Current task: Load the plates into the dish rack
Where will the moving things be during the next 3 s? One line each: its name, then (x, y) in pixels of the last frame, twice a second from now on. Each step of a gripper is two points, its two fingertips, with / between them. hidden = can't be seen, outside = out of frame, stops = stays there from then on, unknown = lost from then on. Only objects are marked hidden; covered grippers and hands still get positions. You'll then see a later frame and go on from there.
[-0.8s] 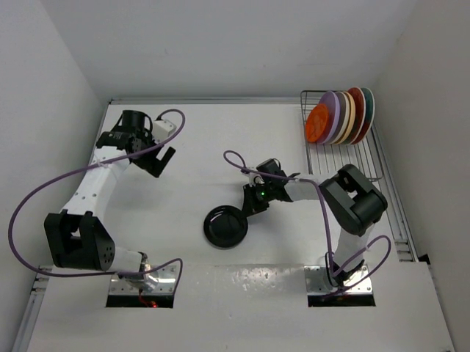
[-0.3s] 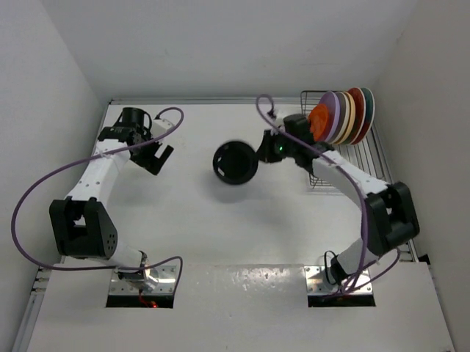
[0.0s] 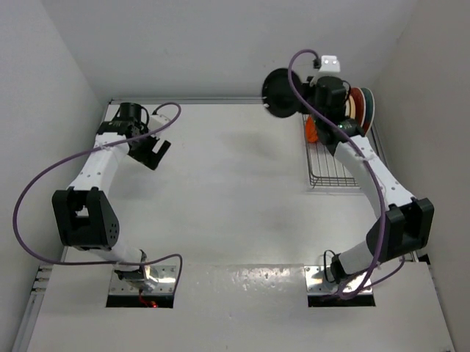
black plate: (282, 93) (302, 115) (311, 122) stops
robot's left gripper: (136, 153)/(157, 167) (138, 146)/(158, 158) (139, 147)/(159, 159) (139, 146)/(159, 159) (137, 143)/(158, 156) (144, 168)/(165, 181) (145, 189)/(165, 203)
robot's right gripper: (303, 95)/(303, 95) (333, 106)/(334, 106) (321, 116)/(321, 116) (315, 117)/(328, 117) (335, 120)/(363, 127) (320, 194)/(342, 206) (315, 205)/(335, 219)

